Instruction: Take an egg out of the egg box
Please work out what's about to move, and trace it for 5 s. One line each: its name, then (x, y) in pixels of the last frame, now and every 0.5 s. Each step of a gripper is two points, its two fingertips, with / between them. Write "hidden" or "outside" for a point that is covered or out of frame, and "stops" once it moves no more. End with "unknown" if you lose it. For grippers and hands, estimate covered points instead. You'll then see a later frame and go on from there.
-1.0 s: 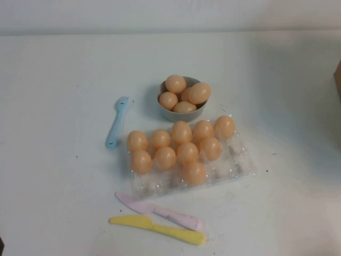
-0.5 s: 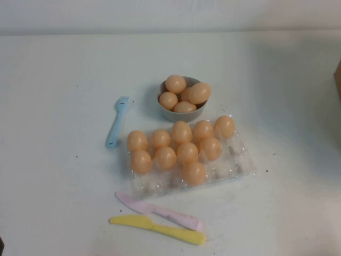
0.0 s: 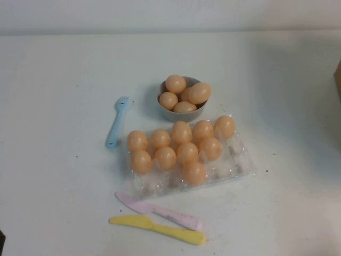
brown egg: (141, 162) (141, 162) (141, 162) (141, 162) (141, 162) (141, 162) (141, 162) (141, 162) hidden hidden (178, 91)
robot's left gripper: outside outside (3, 201)/(3, 201) (60, 152)/(60, 152) (126, 138)/(126, 138) (137, 136)/(143, 162) (139, 147)/(142, 173) (142, 153)/(144, 173) (141, 152)/(142, 167) (140, 104)/(147, 121) (171, 84)/(181, 97)

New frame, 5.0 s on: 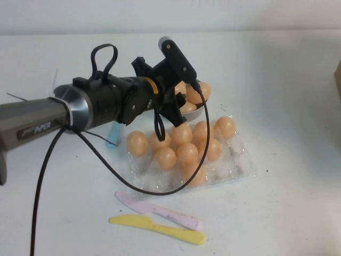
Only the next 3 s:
robot's left gripper: (171, 84)/(181, 97) (166, 79)/(182, 96) (150, 60)/(155, 66) (88, 132)/(89, 132) (48, 167)/(48, 167) (40, 181)/(40, 181) (7, 211)/(7, 211)

